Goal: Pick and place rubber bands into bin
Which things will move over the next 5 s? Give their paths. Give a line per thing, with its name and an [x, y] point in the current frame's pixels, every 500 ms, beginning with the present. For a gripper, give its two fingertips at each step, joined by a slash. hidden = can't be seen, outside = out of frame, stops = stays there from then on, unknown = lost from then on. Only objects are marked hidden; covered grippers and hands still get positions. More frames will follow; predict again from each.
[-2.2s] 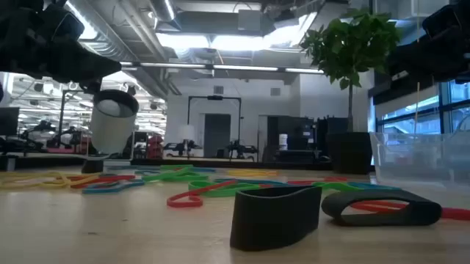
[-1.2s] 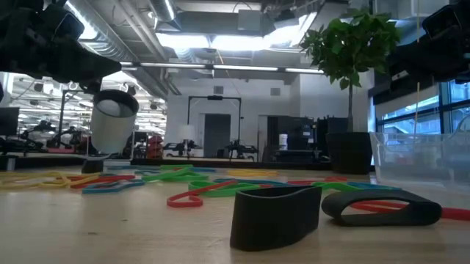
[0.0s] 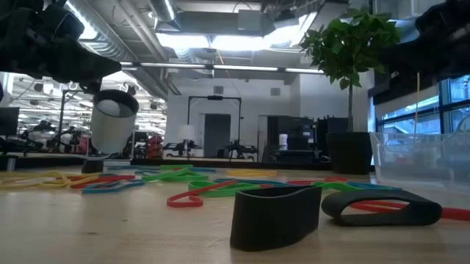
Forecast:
red rubber band: [317, 181] [317, 181] [317, 181] [317, 181] [317, 181] [326, 144] [347, 51] [415, 92] [451, 140] [442, 179] [438, 183]
robot's left gripper: [120, 68]/[120, 68] [120, 68]/[120, 68] [120, 68]/[120, 68] [120, 68]/[120, 68] [120, 68]/[120, 68] [120, 68]/[120, 68] [121, 67]/[121, 67] [121, 66]/[121, 66] [122, 65]/[122, 65] [123, 66]/[123, 66] [129, 49]/[129, 49]
robot's right gripper: [373, 52]/[373, 52] [321, 5]/[321, 5] [306, 87]/[304, 88] [322, 163]/[309, 160] [318, 187]/[311, 184] [302, 127]/[302, 127] [342, 27]/[342, 27] [435, 43]/[435, 43] [452, 134]/[453, 134] [467, 135]/outside [456, 57]/[456, 59]

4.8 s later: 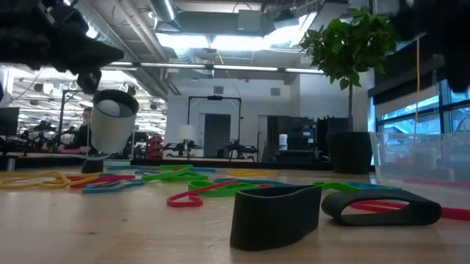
green rubber band: [167, 173] [167, 173] [167, 173] [167, 173] [167, 173] [167, 173] [167, 173] [167, 173] [169, 172] [189, 145] [268, 33]
robot's left gripper: [123, 54]/[123, 54] [152, 38]/[152, 38] [149, 108]/[149, 107] [138, 163]/[145, 164] [144, 176]/[144, 177] [183, 127]/[183, 127] [152, 146]/[154, 147] [150, 171]/[155, 174] [156, 166]/[156, 166] [232, 87]/[232, 87] [280, 22]/[280, 22]
robot's right gripper: [457, 87]/[462, 90] outside [444, 36]/[443, 36] [433, 31]/[433, 32] [422, 29]/[421, 30] [429, 39]/[429, 40] [433, 34]/[433, 35] [432, 22]/[432, 23] [427, 21]/[427, 22] [433, 22]/[433, 22] [439, 13]/[438, 14]

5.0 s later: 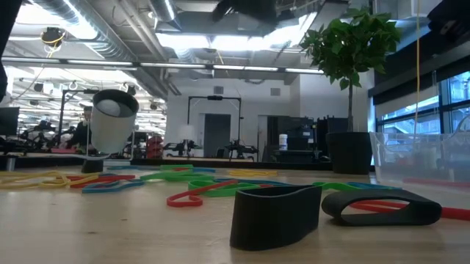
green rubber band: [268, 33] [385, 65] [436, 104] [438, 158] [439, 180] stops
robot's left gripper: [280, 22]/[280, 22] [379, 12]/[379, 12] [429, 79]/[430, 78] [421, 91]/[443, 77] [364, 32]/[364, 32] [331, 95]/[331, 95] [229, 81]/[229, 81] [181, 89]/[181, 89] [179, 83]/[179, 83] [183, 77]/[183, 77] [192, 67]/[192, 67]
robot's right gripper: [439, 13]/[438, 14] [439, 17]/[438, 17] [442, 11]/[442, 12] [448, 10]/[447, 11] [448, 10]/[448, 11] [438, 15]/[438, 16] [445, 31]/[445, 31] outside outside outside outside

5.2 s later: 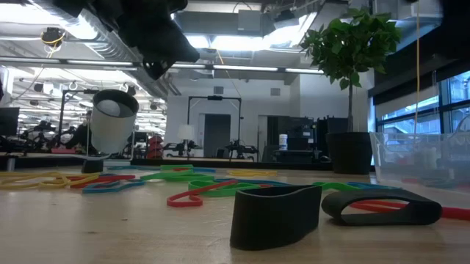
yellow rubber band: [22, 175] [22, 175] [22, 175] [22, 175] [22, 175] [22, 175] [22, 175] [22, 175] [32, 144] [134, 73] [274, 17]
robot's left gripper: [197, 60]/[197, 60] [197, 62]/[197, 61] [204, 67]/[204, 66] [205, 71]/[206, 64] [162, 92]/[164, 89] [52, 133]/[56, 135] [48, 166]/[53, 170] [33, 179]/[36, 180] [58, 142]/[58, 142] [148, 53]/[148, 53] [268, 22]/[268, 22]
robot's right gripper: [446, 63]/[446, 63] [459, 154]/[461, 154] [461, 143]/[467, 141] [454, 77]/[450, 82] [430, 32]/[428, 36] [426, 33]/[424, 37] [421, 31]/[419, 35] [419, 29]/[418, 32] [420, 35]/[419, 37] [425, 31]/[425, 31] [429, 47]/[429, 47]

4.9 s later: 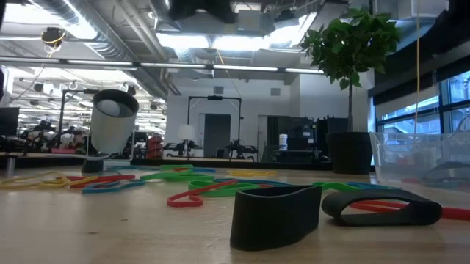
yellow rubber band: [234, 10] [386, 45] [439, 98] [449, 175] stops
green rubber band: [335, 187] [335, 187] [335, 187] [335, 187] [335, 187] [335, 187] [335, 187] [332, 174] [325, 143] [319, 111] [346, 115]
robot's left gripper: [239, 26]/[239, 26] [395, 11]/[395, 11] [429, 108]/[432, 107] [401, 93]/[416, 84] [363, 55]/[363, 54] [323, 84]/[324, 84] [224, 67]/[224, 67] [177, 54]/[177, 54] [170, 57]/[170, 57] stops
robot's right gripper: [430, 44]/[430, 44] [426, 30]/[426, 30] [425, 20]/[425, 20] [425, 18]/[425, 19] [406, 14]/[406, 14] [382, 13]/[382, 13] [340, 40]/[340, 40] [348, 129]/[348, 130] [339, 195]/[341, 190] [322, 161]/[322, 161] [365, 54]/[365, 54]

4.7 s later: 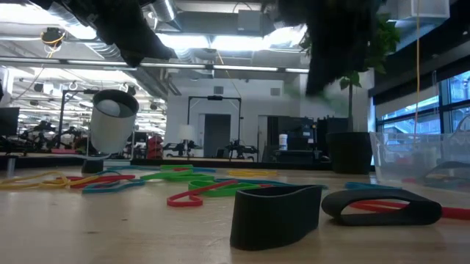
green rubber band: [316, 98] [366, 126] [417, 153] [456, 175] [451, 177] [446, 179] stops
wide black rubber band: [93, 166] [93, 166] [93, 166] [93, 166] [93, 166] [93, 166] [93, 166] [93, 166] [93, 166] [93, 166] [113, 165]
robot's left gripper: [170, 58]/[170, 58] [170, 57]/[170, 57] [173, 57]/[173, 57] [174, 58]/[174, 58] [175, 58]/[175, 58] [179, 55]/[179, 55] [180, 55]/[180, 55] [182, 56]/[182, 51] [176, 87]/[183, 77] [106, 138]/[120, 135] [84, 167]/[93, 168]
robot's right gripper: [308, 91]/[308, 91] [405, 72]/[405, 72] [464, 158]/[464, 158] [463, 161]/[463, 161] [458, 139]/[457, 139] [452, 143]/[451, 143] [445, 130]/[445, 130] [438, 62]/[437, 63] [437, 41]/[437, 41] [424, 34]/[424, 34] [411, 35]/[411, 35]

